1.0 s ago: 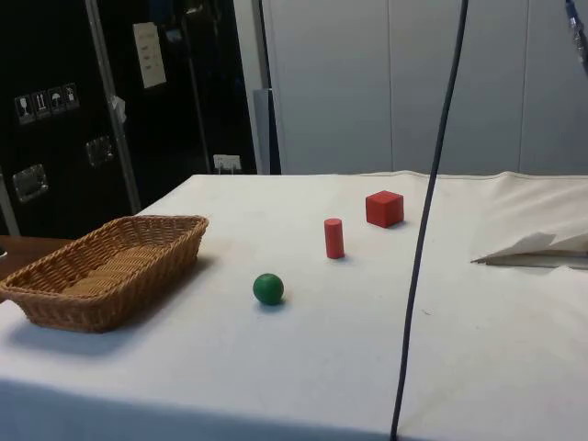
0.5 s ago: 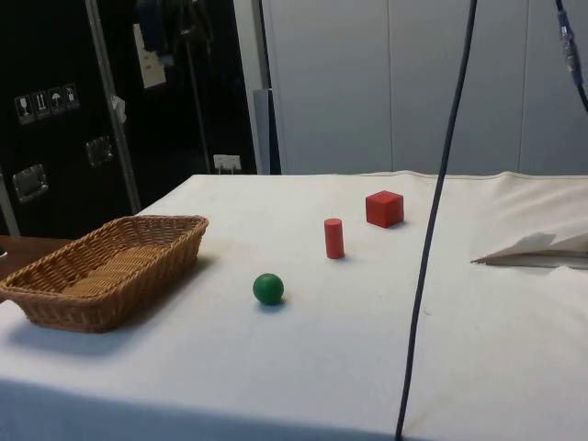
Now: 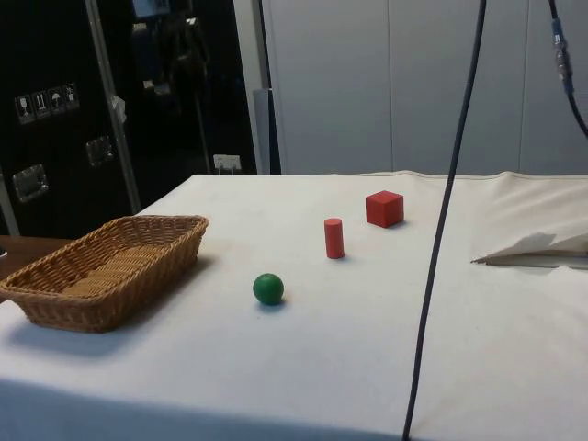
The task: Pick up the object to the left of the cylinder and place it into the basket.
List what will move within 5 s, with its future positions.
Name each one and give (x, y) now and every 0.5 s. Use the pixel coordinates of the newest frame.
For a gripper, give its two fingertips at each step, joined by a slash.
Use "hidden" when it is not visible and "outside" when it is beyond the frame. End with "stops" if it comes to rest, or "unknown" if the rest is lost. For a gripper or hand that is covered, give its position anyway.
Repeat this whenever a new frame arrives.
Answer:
black robot gripper: (167, 111)/(201, 98) (171, 153)/(203, 135) (184, 191)/(214, 169) (208, 225)/(234, 198) (234, 252)/(257, 223) (256, 275)/(276, 243) (257, 283)/(278, 251) (258, 292)/(280, 259) (259, 298)/(281, 266) (260, 296)/(277, 269) (262, 294)/(274, 271)

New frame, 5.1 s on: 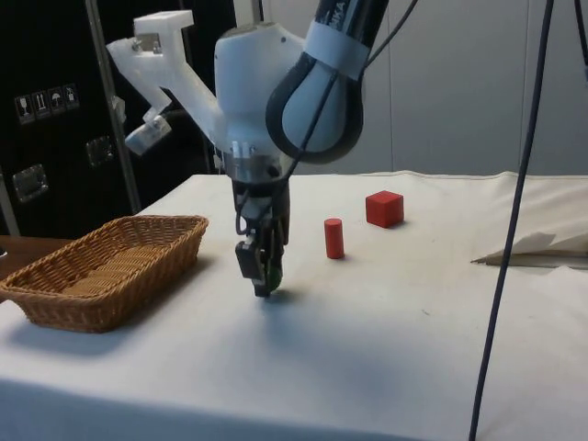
green ball: (266, 277) (252, 253) (225, 237) (202, 227) (178, 217) (152, 218) (136, 226) (131, 239) (130, 246) (129, 253) (121, 252)
black robot gripper: (262, 293)/(273, 272) (246, 269)/(259, 248) (219, 253)/(233, 232) (194, 242)/(210, 223) (170, 231)/(187, 213) (142, 232)/(161, 214) (127, 241)/(146, 221) (122, 255)/(141, 234) (117, 254)/(147, 231) (112, 253)/(152, 228) (110, 226)/(151, 203)

